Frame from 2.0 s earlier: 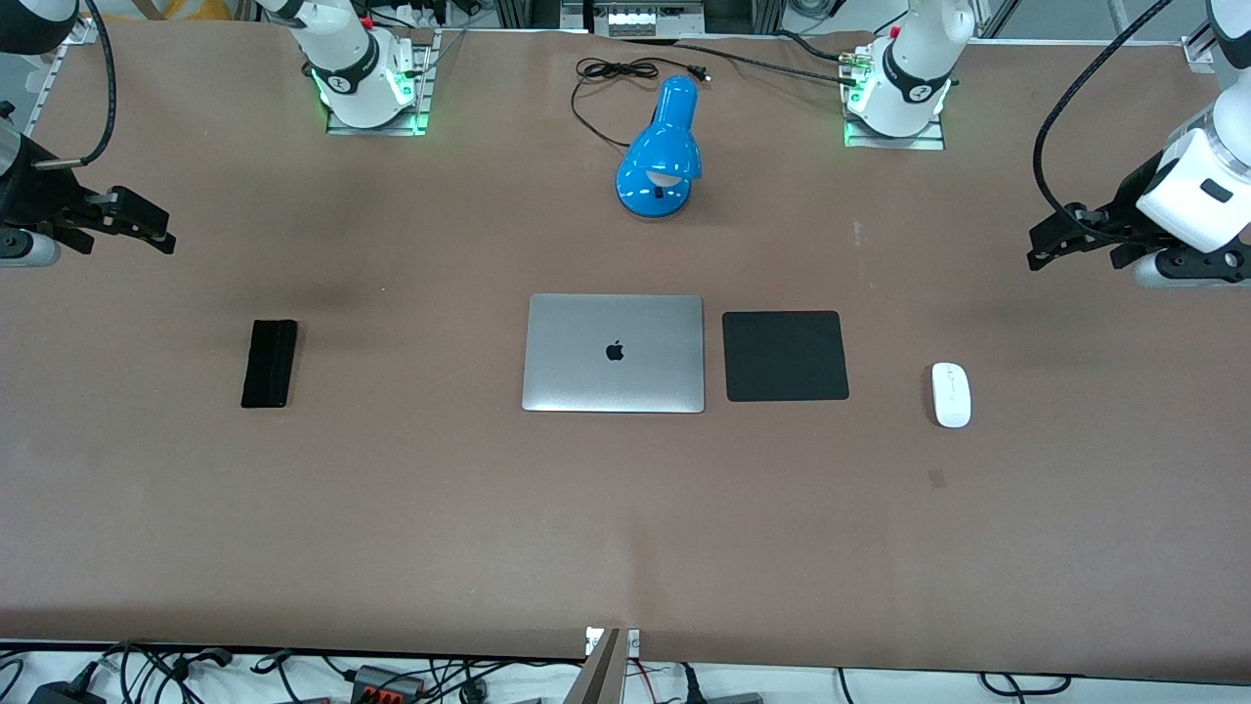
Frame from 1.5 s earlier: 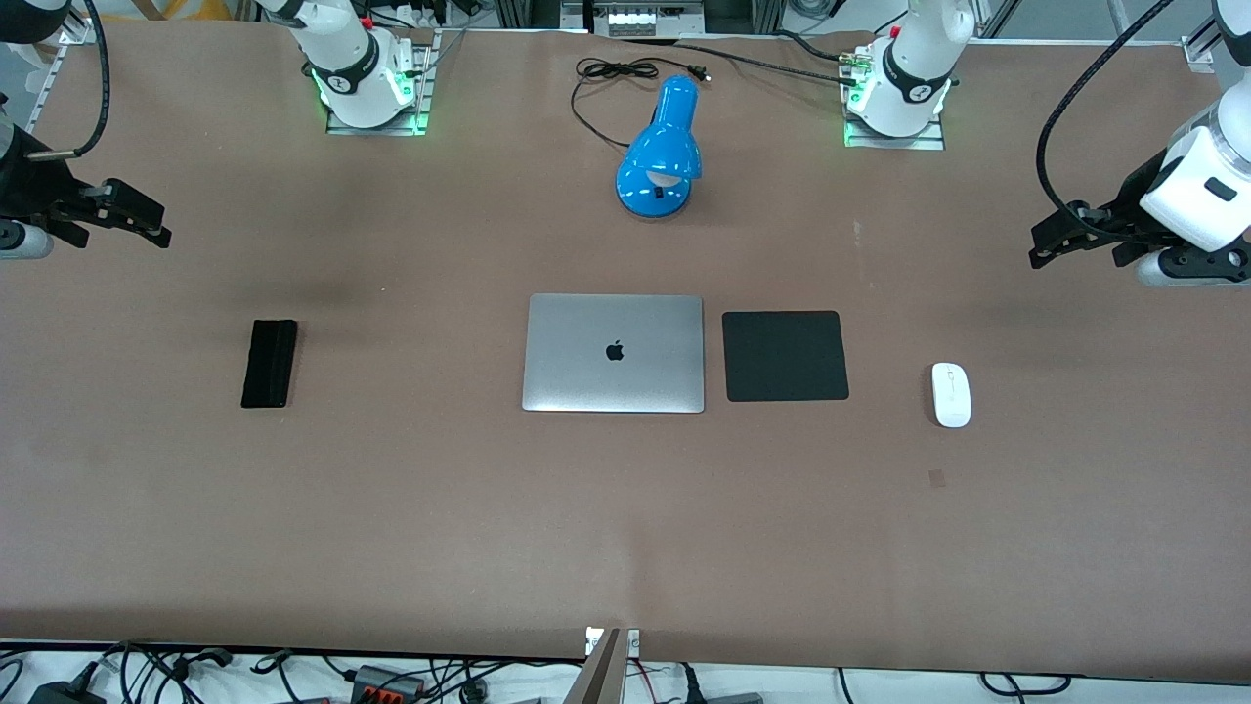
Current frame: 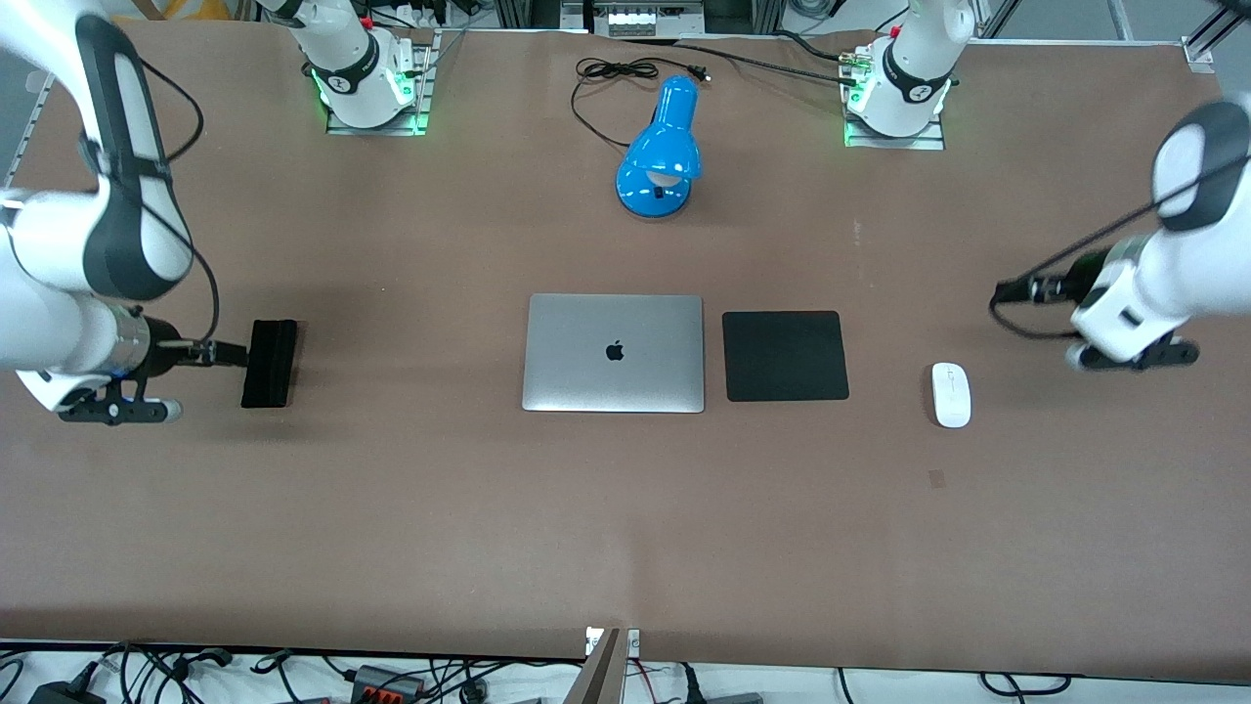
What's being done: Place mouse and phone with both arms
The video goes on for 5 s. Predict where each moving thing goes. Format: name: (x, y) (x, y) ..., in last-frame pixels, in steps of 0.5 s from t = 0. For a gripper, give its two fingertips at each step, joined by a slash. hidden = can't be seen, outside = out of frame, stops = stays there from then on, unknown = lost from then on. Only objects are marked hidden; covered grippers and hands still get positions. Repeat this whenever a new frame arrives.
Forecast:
black phone: (270, 364) (270, 364) (270, 364) (270, 364) (270, 364) (270, 364) (270, 364) (270, 364) (274, 366) (319, 371) (413, 374)
white computer mouse: (950, 393) (950, 393) (950, 393) (950, 393) (950, 393) (952, 394) (949, 392) (885, 373) (798, 351) stops
robot's left gripper: (999, 296)/(1064, 292) (961, 366)/(1018, 364) (934, 373)/(987, 373) (925, 389)/(976, 390) (929, 401)/(980, 402) (933, 410)/(968, 410) (939, 413)/(971, 414) (861, 392)/(895, 392) (775, 366)/(807, 365) (769, 371)/(816, 368) (818, 378)/(873, 375)
robot's right gripper: (182, 359)/(241, 360) (197, 375)/(250, 379) (221, 363)/(270, 368) (228, 359)/(277, 364) (237, 358)/(285, 362) (242, 359)/(290, 362) (245, 361)/(293, 365) (249, 362)/(288, 365) (253, 365)/(294, 366) (295, 379)/(340, 374) (395, 374)/(438, 377)

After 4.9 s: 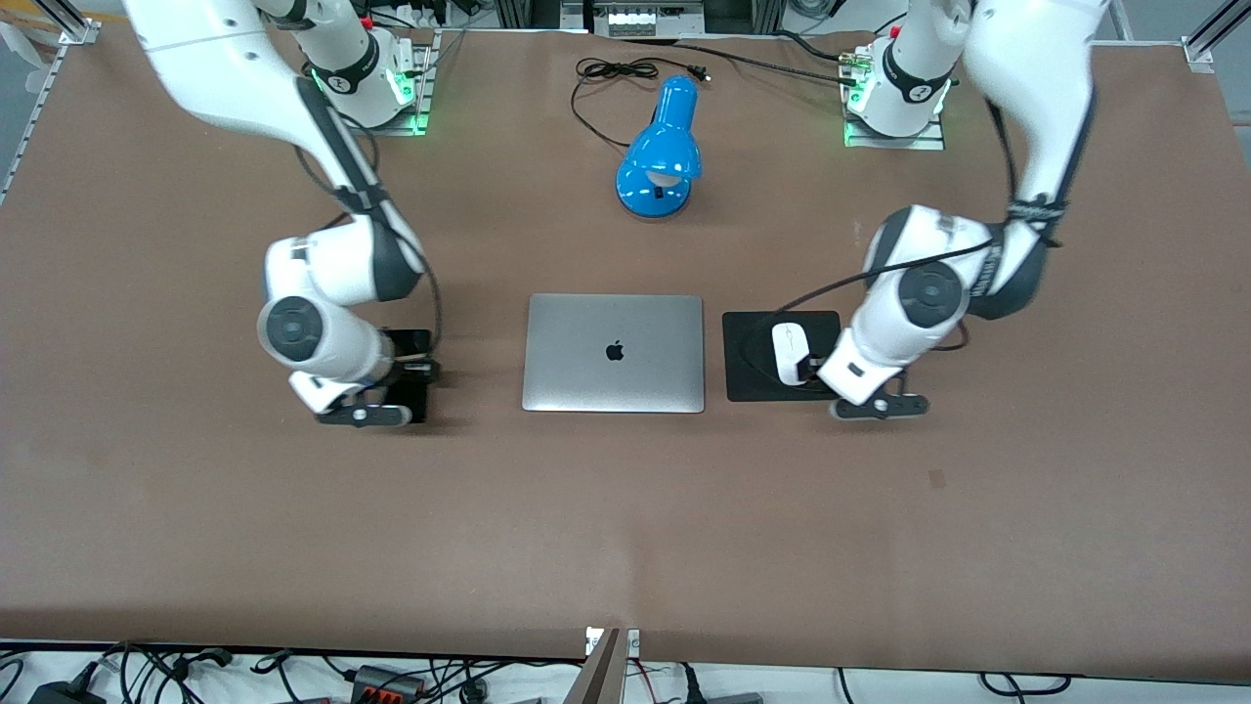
black phone: (405, 375) (475, 360) (479, 362) stops
robot's left gripper: (810, 379)/(864, 376) (856, 370)/(917, 367) (956, 376)/(1026, 381) (1026, 295)/(1104, 302) (1054, 223)/(1135, 228) (1051, 216)/(1129, 221) (1045, 218)/(1123, 220) (1035, 220)/(1113, 223) (1019, 231)/(1096, 235) (1024, 231)/(1101, 234) (1030, 234)/(1106, 236)
robot's right gripper: (385, 375)/(427, 377) (454, 358)/(495, 361) (456, 361)/(496, 364) (465, 360)/(506, 362) (468, 359)/(509, 361) (466, 360)/(507, 362) (459, 370)/(510, 373) (411, 381)/(469, 386) (282, 388)/(351, 390) (122, 332)/(199, 335) (58, 337)/(138, 335)

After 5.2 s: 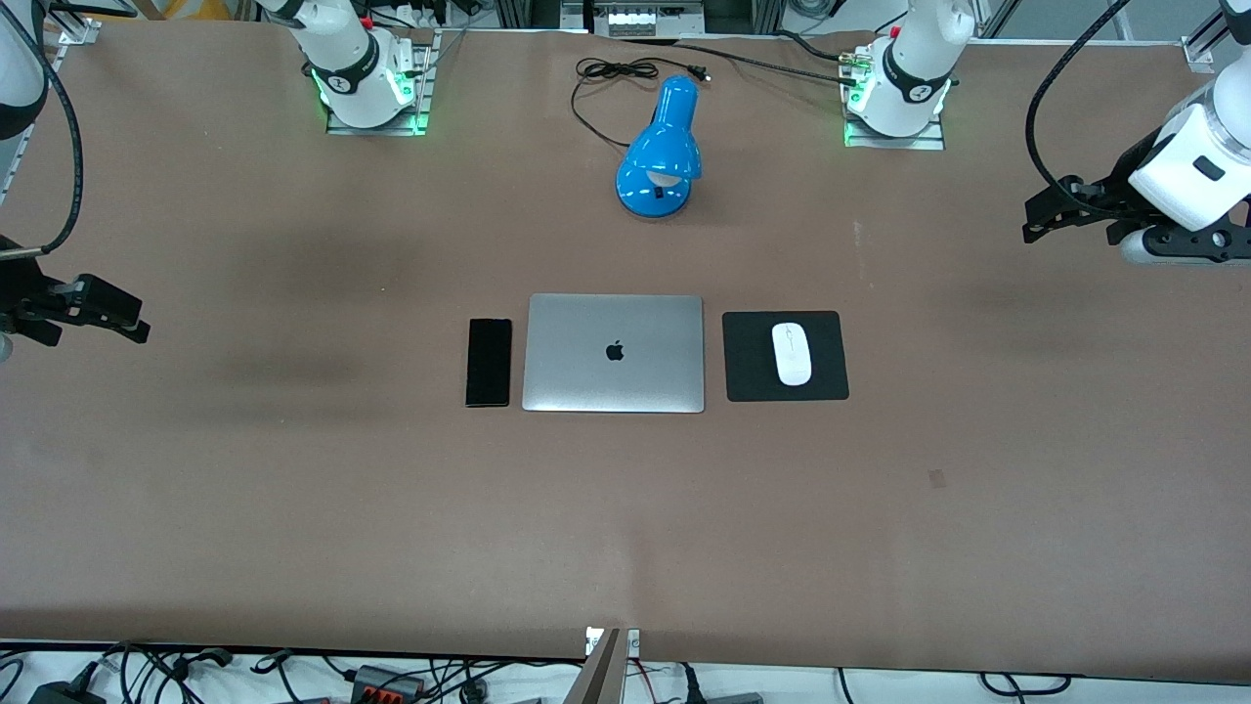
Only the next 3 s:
robot's right gripper: (61, 337)/(142, 334) (83, 289)/(161, 286) (98, 249)/(173, 247) (89, 246)/(163, 245) stops

